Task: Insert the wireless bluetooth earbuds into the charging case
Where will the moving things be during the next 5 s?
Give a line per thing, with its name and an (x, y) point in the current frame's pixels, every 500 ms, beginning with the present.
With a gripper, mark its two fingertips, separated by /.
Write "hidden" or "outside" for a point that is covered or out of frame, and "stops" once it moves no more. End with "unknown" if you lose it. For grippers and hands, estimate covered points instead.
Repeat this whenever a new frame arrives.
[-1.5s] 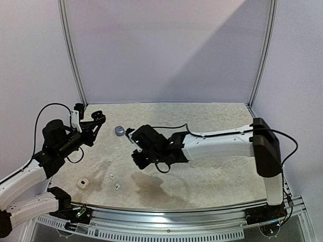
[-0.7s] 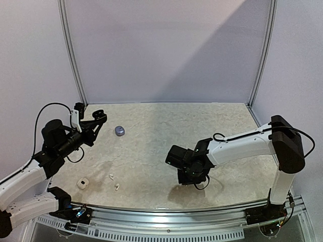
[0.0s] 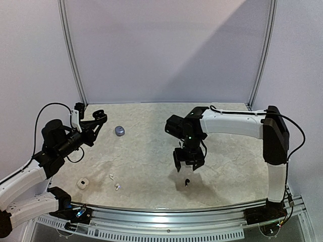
robot's right gripper: (178, 171)/(193, 170) (183, 178)/(192, 178) (186, 180)/(192, 180) (185, 182)/(192, 181) (187, 183)/(191, 183) (148, 139)/(152, 138) (96, 106)/(99, 104) (94, 112)/(98, 110) (97, 111)/(100, 109) stops

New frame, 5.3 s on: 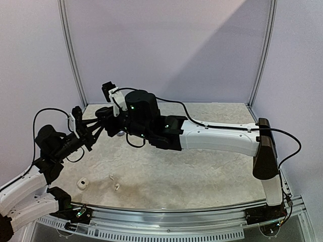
black charging case: (103, 114) (103, 114) (104, 115) (104, 115) (112, 127) (116, 137) (122, 134) (128, 127) (146, 130) (164, 134) (173, 135)
robot's left gripper: (102, 120)/(105, 123) (102, 120)/(105, 123) (103, 121)/(105, 124) (103, 121)/(105, 124) (109, 129)/(111, 133) (113, 139)/(114, 144) (114, 138)/(115, 142) (123, 128)/(125, 128) (154, 125)/(156, 123) (164, 133)/(175, 126) (131, 120)/(135, 134)
robot's right gripper: (99, 114)/(102, 112) (98, 116)/(104, 113) (95, 120)/(106, 113) (97, 122)/(110, 112) (105, 90)/(120, 81) (113, 125)/(125, 119) (122, 132)/(135, 126) (187, 129)/(202, 128) (199, 130)/(214, 129) (207, 128)/(222, 126) (185, 108)/(205, 102)

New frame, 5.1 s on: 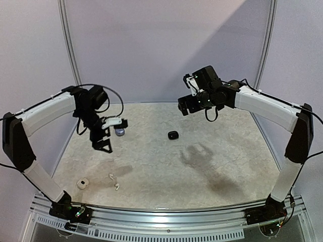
white charging case: (83, 183) (83, 183) (83, 183) (99, 171) (122, 155) (137, 152) (144, 160) (152, 169) (156, 174) (155, 173) (153, 171)
robot's left gripper: (110, 136)/(111, 151) (76, 173)/(78, 188) (79, 179)/(82, 192) (81, 180)/(82, 187) (97, 153)/(98, 161) (151, 161)/(149, 169) (156, 165)/(149, 181) (136, 154)/(127, 171) (119, 153)/(115, 169) (108, 145)/(112, 159) (104, 146)/(109, 159)
robot's right gripper: (180, 107)/(198, 101) (176, 112)/(194, 106) (177, 115)/(196, 110) (180, 121)/(198, 115) (187, 121)/(207, 116) (215, 136)/(236, 135) (221, 144)/(241, 142) (209, 145)/(226, 138) (191, 151)/(201, 137) (162, 162)/(154, 143) (156, 181)/(145, 168)

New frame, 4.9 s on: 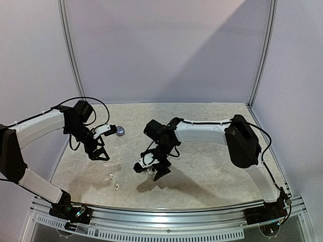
white charging case: (153, 171) hidden hidden hidden (138, 151) hidden hidden (111, 148) stops
robot's left gripper: (104, 145)/(108, 159) (105, 143)/(111, 157) (101, 143)/(107, 157) (101, 141)/(109, 152) (111, 134)/(114, 142) (112, 133)/(111, 139) (111, 135)/(111, 137) (109, 146)/(108, 150) (108, 148)/(107, 153) (108, 149)/(107, 153) (108, 149)/(107, 157)
robot's right gripper: (155, 180)/(144, 166) (151, 178)/(145, 163) (155, 177)/(156, 163) (151, 173)/(152, 165) (132, 151)/(135, 139) (110, 141)/(112, 128) (107, 145)/(110, 122) (114, 146)/(120, 129) (112, 157)/(116, 145) (113, 155)/(115, 150) (114, 155)/(115, 149)

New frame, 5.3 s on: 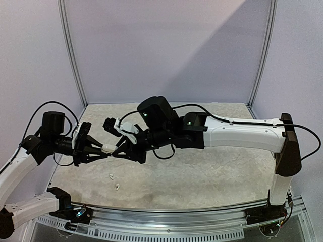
white charging case: (110, 149) (108, 153) (108, 155) (111, 149) (109, 138) (102, 129) stops
robot's left gripper: (108, 150)/(107, 155) (107, 152)/(106, 158) (105, 157)/(105, 162) (109, 153)/(109, 157) (107, 139)/(108, 141) (99, 134)/(102, 136) stops
robot's right gripper: (114, 155)/(115, 149) (112, 155)/(117, 143) (113, 149)/(118, 138) (115, 146)/(123, 132) (122, 130)/(134, 123) (108, 174)/(119, 165) (113, 185)/(119, 176) (115, 186)/(120, 178) (122, 187)/(126, 180) (130, 187)/(132, 183) (126, 189)/(128, 185)

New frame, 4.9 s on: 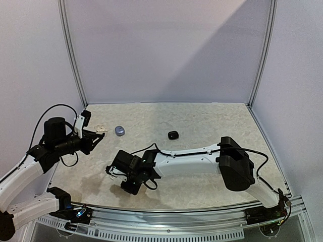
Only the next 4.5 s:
robot's left gripper: (99, 135)/(102, 136) (99, 135)/(102, 136) (99, 135)/(102, 136) (100, 135)/(103, 137) (102, 136)/(104, 137) (102, 136)/(104, 137) (102, 135)/(104, 137) (102, 135)/(104, 137) (103, 136)/(105, 138) (102, 125)/(104, 129)
robot's right gripper: (127, 189)/(129, 184) (127, 186)/(128, 184) (142, 183)/(143, 182) (173, 188)/(173, 188) (172, 196)/(183, 187) (166, 187)/(174, 179) (168, 189)/(175, 181) (169, 191)/(173, 186) (167, 181)/(169, 178) (116, 110)/(120, 107)

